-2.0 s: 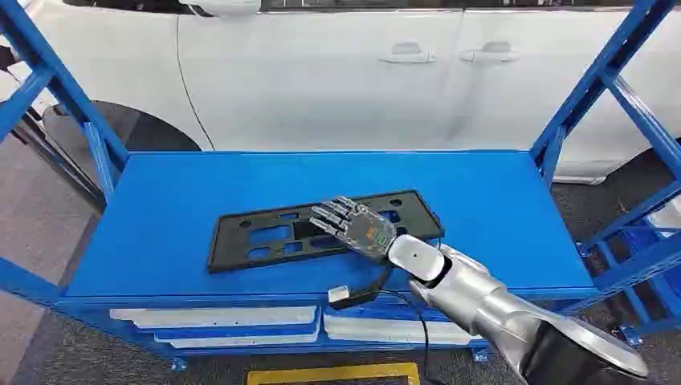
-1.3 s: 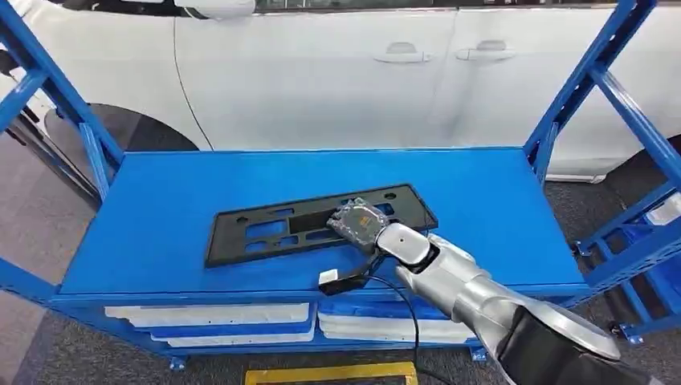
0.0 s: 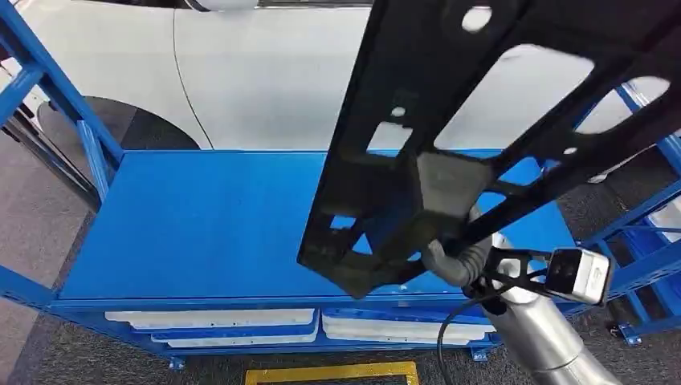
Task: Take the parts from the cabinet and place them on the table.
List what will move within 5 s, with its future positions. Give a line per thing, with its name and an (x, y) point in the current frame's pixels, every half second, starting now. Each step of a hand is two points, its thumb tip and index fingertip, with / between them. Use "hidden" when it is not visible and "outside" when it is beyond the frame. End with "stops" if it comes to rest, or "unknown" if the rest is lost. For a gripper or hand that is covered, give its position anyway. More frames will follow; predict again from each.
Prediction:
black license plate holder: (481, 133) (499, 153) (515, 164) (520, 161) (516, 169) (504, 170) (497, 170) (489, 172) (479, 174) (476, 170) (486, 170)
right robot hand: (428, 245)/(438, 204) (434, 277)/(445, 235) (442, 296)/(452, 255) (446, 290)/(457, 250) (446, 295)/(457, 254) (442, 296)/(451, 254) (439, 295)/(447, 254) (436, 299)/(444, 255) (433, 298)/(438, 256) (432, 294)/(437, 251) (437, 294)/(445, 252)

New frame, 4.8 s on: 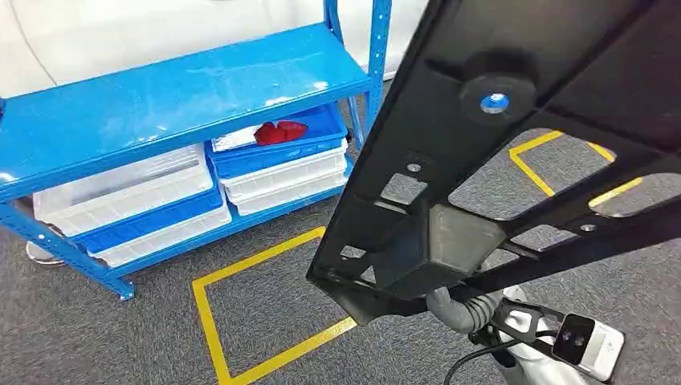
black license plate holder: (479, 166) (496, 176) (513, 186) (525, 194) (453, 182) (415, 171) (441, 162) (459, 159) (458, 162) (463, 165) (470, 168)
right robot hand: (433, 290)/(441, 249) (444, 298)/(453, 258) (454, 306)/(465, 266) (461, 311)/(472, 271) (414, 291)/(422, 253) (384, 277)/(392, 240) (399, 273)/(409, 235) (409, 271)/(421, 234) (409, 273)/(421, 235) (413, 276)/(425, 238) (419, 279)/(431, 242)

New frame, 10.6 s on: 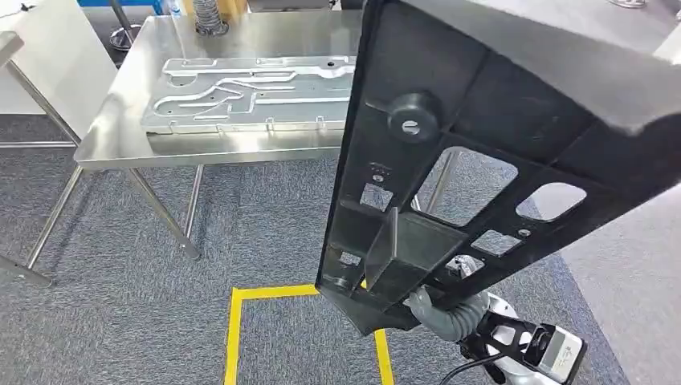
black license plate holder: (465, 182) (464, 182) (463, 182) (454, 173) (415, 128) (377, 83) (376, 156) (350, 182) (364, 182) (353, 183) (348, 178)
right robot hand: (416, 289)/(427, 252) (416, 289)/(426, 252) (417, 289)/(426, 251) (417, 273)/(423, 236) (416, 195)/(411, 163) (415, 117)/(398, 90) (400, 174)/(384, 152) (383, 191)/(362, 163) (407, 198)/(396, 168) (538, 228)/(573, 220) (592, 277)/(668, 257)

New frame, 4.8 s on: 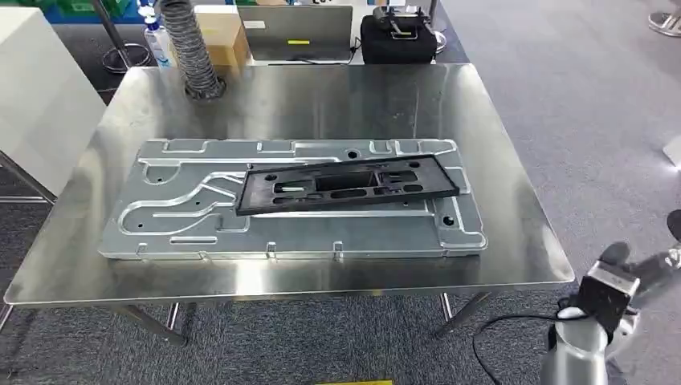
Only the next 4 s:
black license plate holder: (346, 184) (339, 165) (328, 141) (325, 120) (324, 103) (322, 85) (320, 67) (320, 49) (310, 40)
right robot hand: (617, 247)/(679, 251) (558, 304)/(630, 278) (526, 322)/(581, 305) outside outside outside outside outside outside

